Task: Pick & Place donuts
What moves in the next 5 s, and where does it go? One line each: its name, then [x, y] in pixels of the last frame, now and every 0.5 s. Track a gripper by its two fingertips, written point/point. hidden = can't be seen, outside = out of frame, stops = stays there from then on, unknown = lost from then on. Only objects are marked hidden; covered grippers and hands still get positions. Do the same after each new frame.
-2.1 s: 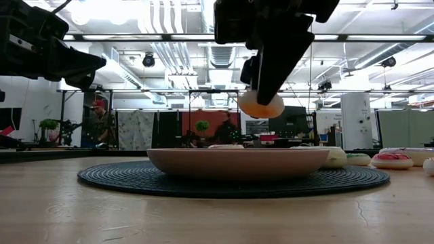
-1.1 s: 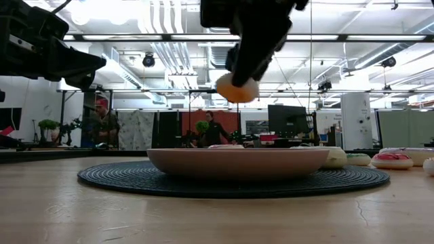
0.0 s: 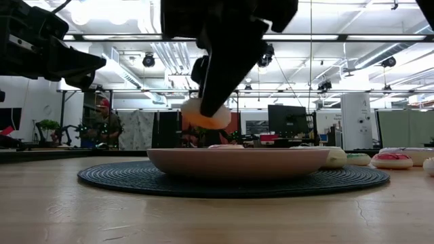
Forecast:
small donut with red icing: [206, 114] [199, 134] [199, 144] [199, 143] [199, 143] [200, 143] [201, 142] hidden hidden hidden hidden
right gripper: [206, 115]/[207, 114] [199, 138]/[200, 135] [200, 150]/[199, 146] [204, 152]/[198, 146] [208, 153]/[196, 147] [212, 154]/[195, 148] [214, 155]/[195, 148] [220, 155]/[193, 150] [243, 139]/[217, 139] [270, 119]/[248, 123] [297, 99]/[279, 108]

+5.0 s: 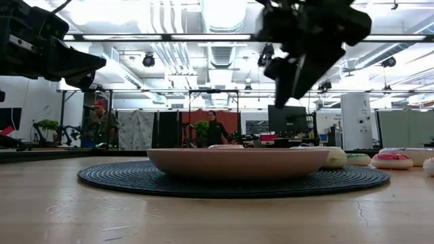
right gripper: [297, 99]/[279, 108] [336, 96]/[319, 107] [370, 94]/[355, 105] [397, 98]/[383, 108] [409, 121]/[406, 117] [406, 125]/[390, 118] [406, 133]/[383, 128] [407, 143]/[381, 140] [408, 148]/[383, 145] [409, 152]/[383, 149] [409, 158]/[383, 155]

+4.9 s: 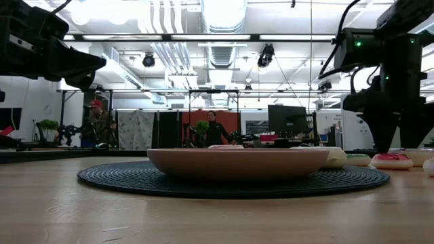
donut with lilac sprinkled icing: [408, 157] [408, 157] [407, 157] [407, 157] [405, 157] [393, 149] [379, 139] [365, 129] [349, 117] [311, 116] [285, 121]
right gripper: [409, 157]/[382, 155] [408, 159]/[385, 157] [406, 159]/[388, 158] [404, 159]/[390, 158] [402, 158]/[388, 157] [391, 150]/[377, 148] [377, 139]/[364, 138] [363, 129]/[351, 127] [346, 115]/[335, 114] [309, 115]/[302, 114] [283, 120]/[276, 120]

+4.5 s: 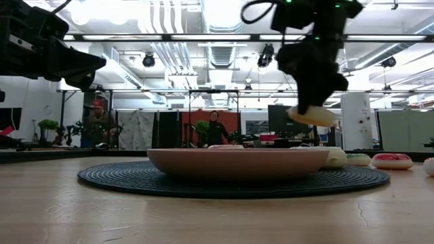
donut with lilac sprinkled icing: [311, 116] [285, 121] [259, 126] [253, 136] [253, 142] [253, 144] [252, 144] [249, 140] stops
right gripper: [309, 115]/[302, 114] [283, 120]/[276, 120] [257, 126]/[249, 126] [252, 136]/[245, 138] [252, 143]/[245, 146] [252, 143]/[244, 146] [253, 140]/[243, 143] [253, 134]/[243, 135] [256, 134]/[247, 134] [259, 137]/[251, 139] [259, 138]/[252, 140]

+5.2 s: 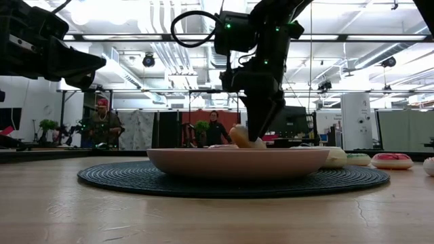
donut with lilac sprinkled icing: [248, 140] [242, 149] [240, 152] stops
right gripper: [258, 139]/[252, 141] [260, 133]/[255, 133] [274, 115]/[271, 114] [306, 113]/[304, 112] [327, 120]/[325, 118] [326, 119]/[324, 117] [326, 118]/[323, 115] [321, 117]/[316, 110] [317, 129]/[312, 123] [317, 144]/[313, 137] [316, 152]/[313, 146]

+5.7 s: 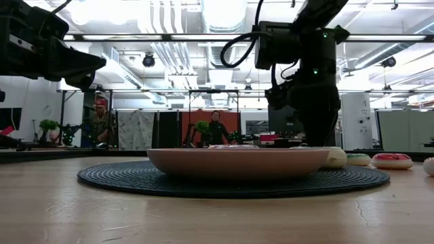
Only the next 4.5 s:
donut with white icing: [317, 157] [317, 157] [318, 157] [302, 131] [279, 119] [251, 114] [225, 117] [209, 128] [209, 136] [210, 137]
right gripper: [317, 159]/[315, 155] [317, 161]/[315, 157] [317, 160]/[315, 157] [303, 134]/[303, 132] [281, 121]/[283, 119] [253, 117]/[256, 115] [228, 119]/[232, 118] [212, 131]/[216, 129] [213, 139]/[218, 138] [214, 140]/[219, 138]

